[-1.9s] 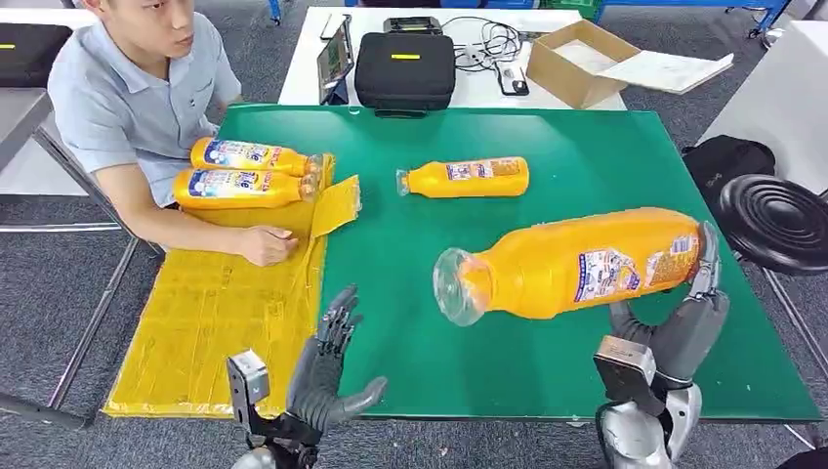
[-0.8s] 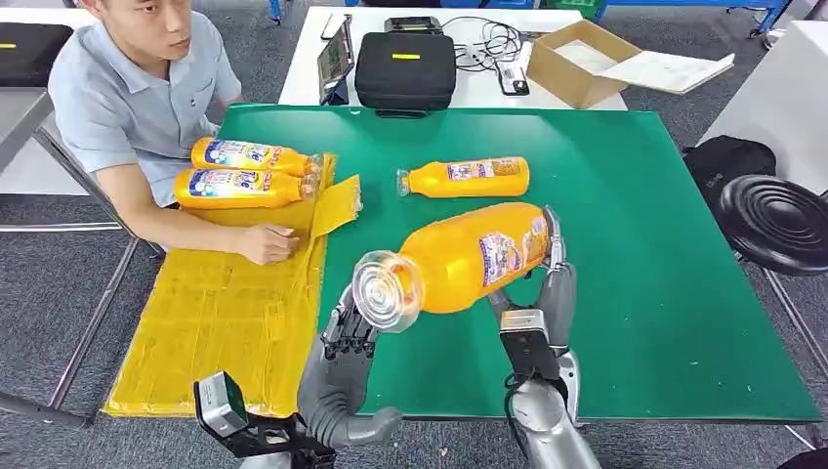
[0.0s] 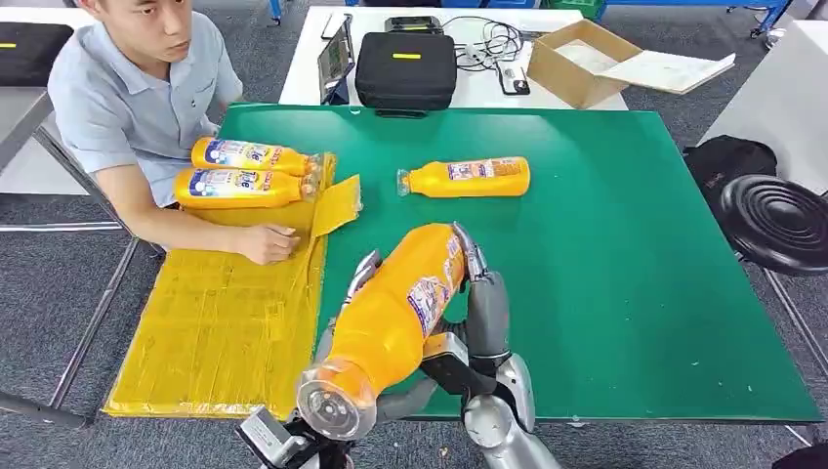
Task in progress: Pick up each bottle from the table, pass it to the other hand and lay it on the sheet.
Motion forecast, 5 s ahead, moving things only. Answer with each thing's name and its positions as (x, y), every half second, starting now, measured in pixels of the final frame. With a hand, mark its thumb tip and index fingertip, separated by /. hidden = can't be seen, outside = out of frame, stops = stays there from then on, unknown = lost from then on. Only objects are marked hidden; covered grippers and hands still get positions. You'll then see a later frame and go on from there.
orange detergent bottle: (389, 323) (379, 330) (323, 326) (299, 320) (298, 312) (313, 300) (321, 290) (268, 255) (251, 229) (259, 236) (255, 249)
left robot hand: (433, 384)/(376, 253) (428, 381)/(369, 246) (386, 346)/(325, 229) (366, 330)/(308, 225) (361, 328)/(318, 234) (356, 322)/(348, 252) (352, 313)/(353, 262) (302, 274)/(294, 245) (266, 245)/(266, 209) (266, 252)/(277, 207) (270, 262)/(281, 221)
right robot hand: (432, 315)/(455, 224) (424, 321)/(445, 225) (391, 331)/(414, 243) (378, 335)/(403, 255) (380, 339)/(404, 264) (374, 359)/(411, 268) (389, 379)/(417, 286) (444, 376)/(462, 292) (477, 368)/(499, 286) (482, 360)/(504, 280) (484, 355)/(504, 279)
human hand on the left: (294, 231)/(299, 240) (294, 231)/(299, 240) (293, 231)/(298, 240) (292, 231)/(298, 240) (292, 230)/(298, 240) (292, 229)/(298, 239) (291, 229)/(296, 239) (244, 201)/(248, 212) (173, 187)/(179, 200) (152, 187)/(163, 201) (139, 177)/(153, 194)

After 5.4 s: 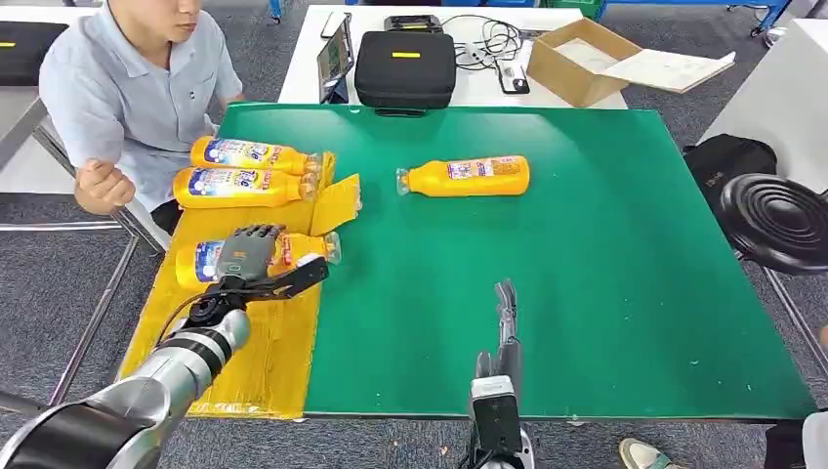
orange detergent bottle: (254, 257) (258, 254) (256, 255) (256, 255) (256, 255) (256, 255) (245, 236) (233, 216) (230, 209) stops
orange detergent bottle: (466, 178) (466, 178) (469, 178) (479, 228) (484, 305) (483, 306) (482, 306) (483, 302) (485, 297) (486, 293) (487, 289)
left robot hand: (273, 268)/(282, 227) (300, 277)/(296, 217) (302, 257)/(270, 183) (264, 223)/(201, 155) (258, 233)/(195, 173) (313, 251)/(241, 163) (324, 249)/(244, 156) (330, 250)/(243, 150) (335, 255)/(254, 154) (340, 262)/(269, 163) (345, 270)/(284, 171)
right robot hand: (484, 354)/(506, 281) (489, 351)/(514, 284) (498, 352)/(524, 288) (490, 352)/(532, 286) (486, 337)/(544, 264) (519, 311)/(550, 249) (496, 310)/(528, 247) (482, 328)/(502, 261) (481, 332)/(498, 264) (488, 324)/(511, 260) (495, 315)/(524, 256)
human hand on the left: (116, 167)/(132, 188) (186, 139)/(199, 156) (338, 131)/(352, 141) (431, 216)/(446, 227) (391, 267)/(394, 290) (290, 241)/(296, 255) (261, 223)/(261, 246) (241, 209)/(240, 229) (236, 221)/(237, 235) (236, 243)/(240, 250) (237, 265)/(242, 264)
human hand on the right: outside outside outside outside outside (820, 231)/(816, 247) (822, 236)/(820, 256) (822, 240)/(817, 258) (822, 229)/(815, 244) (822, 206)/(812, 222) (823, 183)/(809, 199)

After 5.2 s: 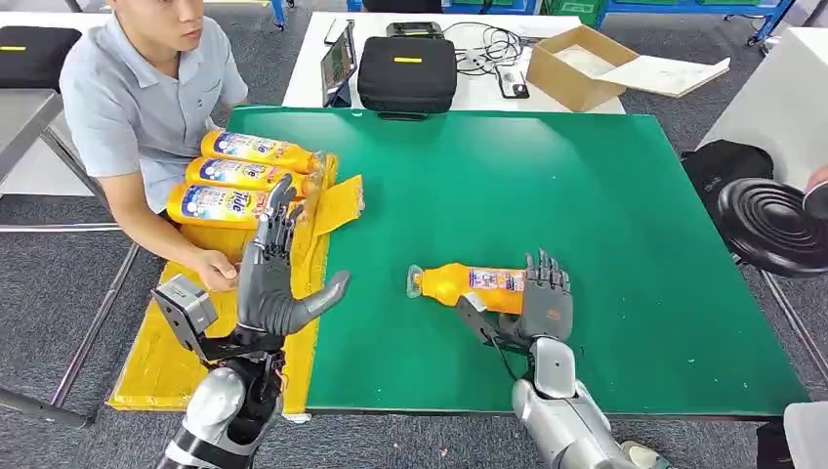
orange detergent bottle: (488, 288) (491, 278) (492, 274) (483, 274) (493, 265) (452, 277) (398, 294) (352, 307) (339, 301) (314, 258) (282, 192)
left robot hand: (347, 273)/(290, 175) (349, 273)/(298, 178) (350, 271)/(301, 179) (342, 261)/(286, 173) (367, 299)/(320, 227) (382, 314)/(340, 242) (393, 322)/(353, 244) (399, 326)/(364, 247) (390, 318)/(364, 258) (367, 278)/(342, 229) (334, 218)/(305, 173)
right robot hand: (498, 312)/(529, 254) (506, 305)/(530, 258) (511, 303)/(532, 259) (506, 305)/(523, 261) (511, 307)/(529, 265) (476, 316)/(491, 269) (431, 328)/(440, 273) (392, 338)/(394, 275) (377, 343)/(372, 271) (361, 353)/(358, 275) (345, 366)/(349, 285)
human hand on the left: (237, 273)/(243, 269) (236, 275)/(244, 269) (234, 276)/(245, 269) (226, 277)/(238, 271) (223, 275)/(238, 269) (224, 273)/(240, 268) (225, 271)/(242, 268) (220, 266)/(235, 266) (186, 248)/(196, 257) (172, 240)/(179, 252) (173, 238)/(179, 251)
human hand on the right: (823, 174)/(807, 190) (816, 225)/(791, 215) outside outside outside outside outside outside outside outside outside

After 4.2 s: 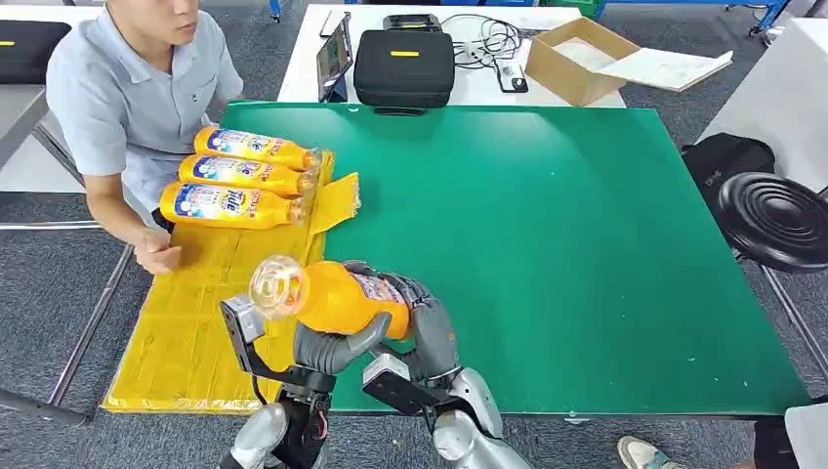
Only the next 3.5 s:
orange detergent bottle: (334, 298) (301, 231) (269, 165) (248, 154) (230, 157) (229, 182) (239, 223) (250, 263)
left robot hand: (387, 315)/(364, 263) (354, 254)/(327, 206) (321, 193)/(291, 150) (283, 178)/(268, 139) (245, 174)/(249, 140) (236, 196)/(248, 163) (247, 235)/(257, 201) (259, 275)/(267, 240)
right robot hand: (371, 345)/(364, 269) (355, 358)/(355, 279) (338, 372)/(346, 289) (340, 370)/(346, 288) (346, 364)/(347, 283) (344, 363)/(353, 280) (338, 365)/(361, 278) (333, 367)/(369, 276)
human hand on the left: (172, 241)/(180, 253) (173, 239)/(179, 251) (173, 237)/(179, 250) (167, 249)/(168, 262) (159, 265)/(155, 278) (156, 269)/(150, 283) stops

